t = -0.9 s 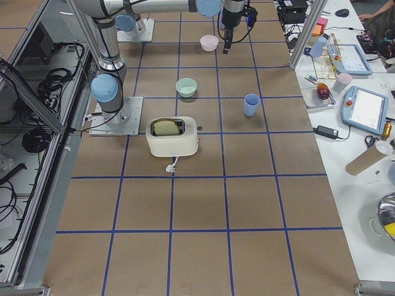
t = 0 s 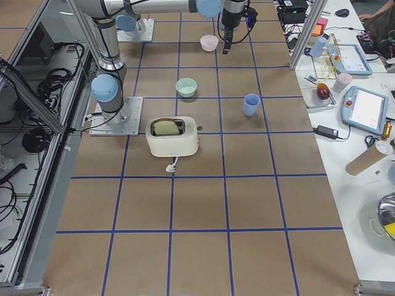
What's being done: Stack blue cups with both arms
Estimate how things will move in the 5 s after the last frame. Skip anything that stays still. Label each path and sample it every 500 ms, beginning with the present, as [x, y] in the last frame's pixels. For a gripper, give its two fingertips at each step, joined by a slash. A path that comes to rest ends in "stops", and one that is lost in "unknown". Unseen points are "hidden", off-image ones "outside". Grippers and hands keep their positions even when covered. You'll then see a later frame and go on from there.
blue cup: [251, 105] [251, 105] [251, 105] [251, 105] [251, 105] [251, 105] [251, 105] [251, 104] [252, 90] [251, 76] [246, 62]
blue cup: hidden hidden hidden hidden [237, 26] [238, 37] [240, 53] [240, 60] stops
right gripper: [225, 54]/[226, 49] [231, 61]/[232, 55] [237, 67]/[238, 61] [245, 82]/[245, 76] [254, 102]/[253, 94] [255, 111]/[255, 104] [253, 115]/[253, 108] [251, 114]/[251, 110] [252, 96]/[253, 92] [252, 79]/[252, 75] [246, 64]/[246, 62]
left gripper: outside outside outside outside [239, 27]/[239, 24] [240, 36]/[241, 34] [242, 49]/[244, 49] [243, 50]/[247, 48] outside outside outside

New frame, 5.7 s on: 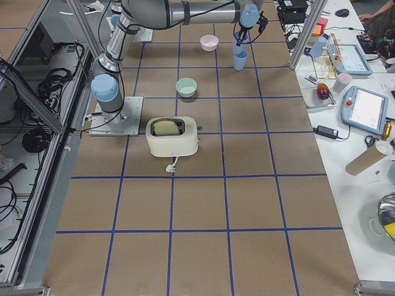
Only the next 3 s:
blue cup: [239, 44] [240, 48] [240, 50] [241, 52] stops
right gripper: [238, 46]/[238, 43] [240, 48]/[240, 45] [241, 49]/[241, 46] [243, 51]/[243, 46] [240, 53]/[240, 47] [233, 55]/[234, 50] [227, 58]/[227, 52]

